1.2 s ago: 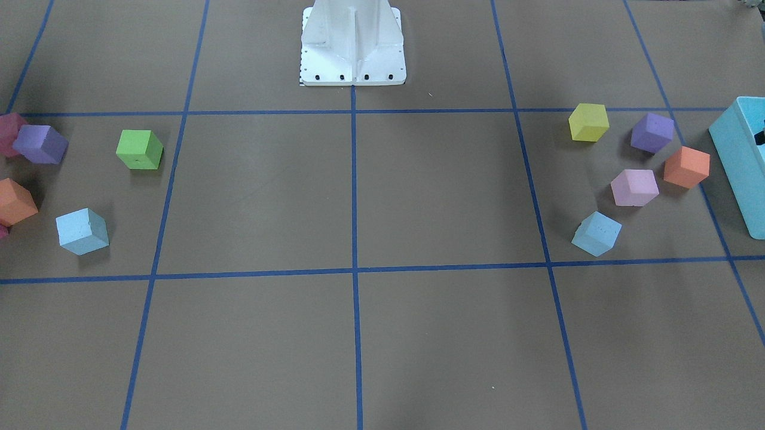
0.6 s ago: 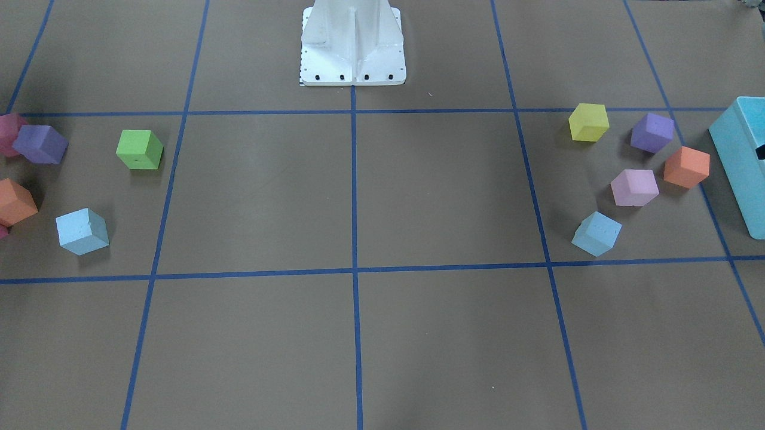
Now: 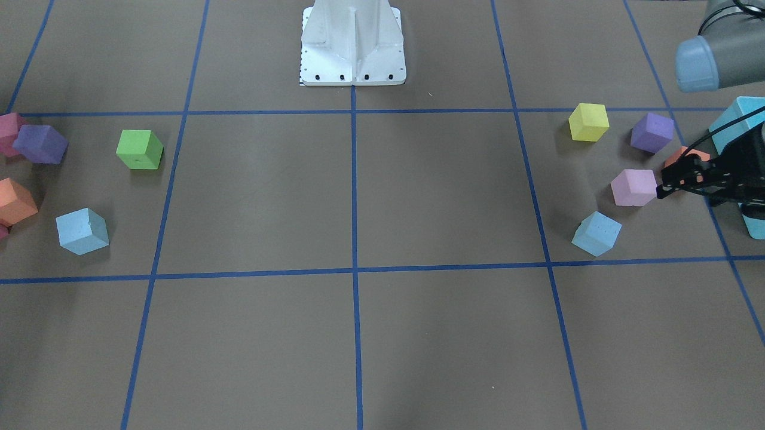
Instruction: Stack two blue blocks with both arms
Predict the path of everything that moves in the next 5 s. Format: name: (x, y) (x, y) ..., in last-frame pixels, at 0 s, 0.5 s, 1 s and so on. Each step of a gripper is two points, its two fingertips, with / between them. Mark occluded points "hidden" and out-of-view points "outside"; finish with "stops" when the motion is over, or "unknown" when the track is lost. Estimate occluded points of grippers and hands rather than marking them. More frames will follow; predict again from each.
robot's left gripper: (709, 203)/(660, 195) (665, 229)/(618, 215) (645, 241)/(599, 224) (637, 241)/(593, 223) (630, 240)/(588, 223) (627, 239)/(585, 223) (622, 238)/(581, 222) (616, 238)/(575, 222) (613, 241)/(574, 225) (605, 240)/(572, 227) (601, 239)/(574, 228)
robot's right gripper: outside (44, 197)/outside (71, 213)/(20, 224) (89, 219)/(38, 230) (91, 222)/(40, 234) (94, 224)/(44, 236) (97, 227)/(48, 239) (100, 227)/(51, 239) (102, 228)/(54, 239) (106, 229)/(62, 240) (109, 240)/(72, 252)

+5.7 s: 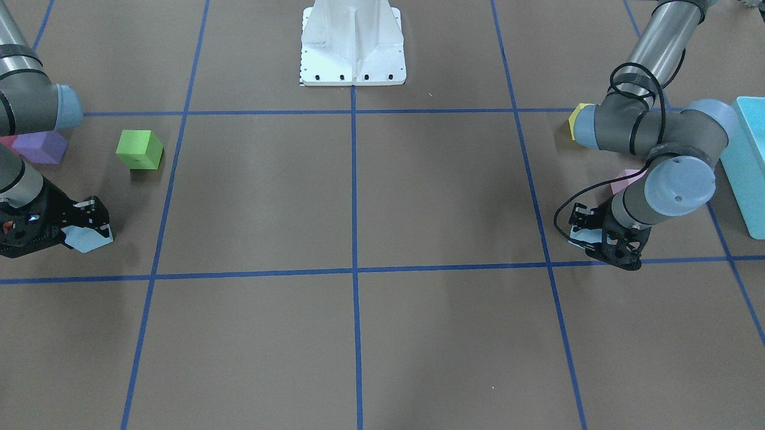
light blue block: (87, 231) (87, 230) (92, 232) (133, 224) (206, 213) (290, 202) (326, 204) (347, 210) (356, 213) stops
light blue block: (592, 233) (591, 233) (588, 233) (579, 232) (561, 230) (540, 228) (517, 222) (494, 215) (471, 208) (450, 203) (401, 196)
robot's left gripper: (599, 238)/(576, 229) (599, 237)/(576, 229) (596, 237)/(572, 229) (589, 235)/(564, 229) (568, 234)/(542, 233) (545, 227)/(520, 231) (517, 215)/(493, 221) (494, 208)/(469, 215) (483, 205)/(458, 211) (458, 198)/(432, 203) (412, 194)/(386, 198)
robot's right gripper: (106, 235)/(74, 245) (102, 234)/(70, 244) (109, 236)/(79, 245) (142, 229)/(109, 239) (230, 213)/(198, 219) (312, 207)/(282, 210) (350, 211)/(321, 211) (367, 216)/(338, 215) (375, 214)/(338, 215) (363, 216)/(319, 219) (330, 228)/(283, 233)

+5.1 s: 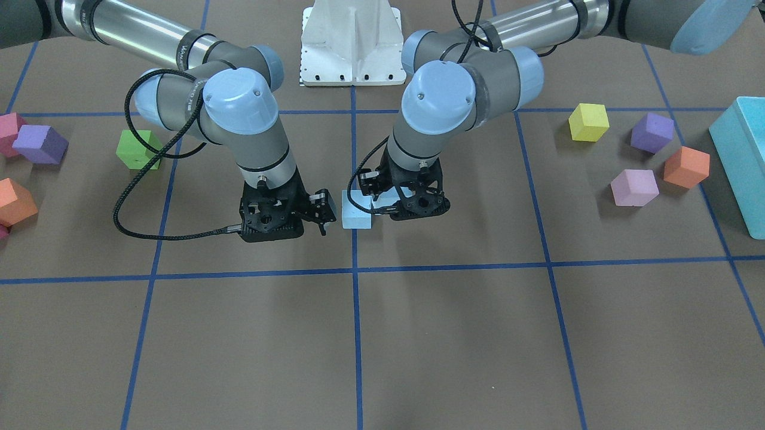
light blue block: (390, 195) (377, 196) (365, 198) (359, 199) stops
robot's left gripper: (402, 193)/(376, 196) (374, 190)/(348, 191) (370, 190)/(344, 192) (370, 193)/(345, 195) (372, 197)/(345, 198) (384, 198)/(340, 199) (407, 196)/(361, 196) (489, 205)/(441, 201) (648, 222)/(595, 212) outside/(723, 194) outside/(761, 165)
robot's right gripper: (323, 232)/(276, 237) (306, 240)/(258, 246) (299, 243)/(253, 250) (298, 243)/(251, 250) (295, 244)/(249, 250) (291, 246)/(244, 253) (263, 243)/(215, 251) (228, 230)/(179, 237) (121, 228)/(69, 233) outside outside

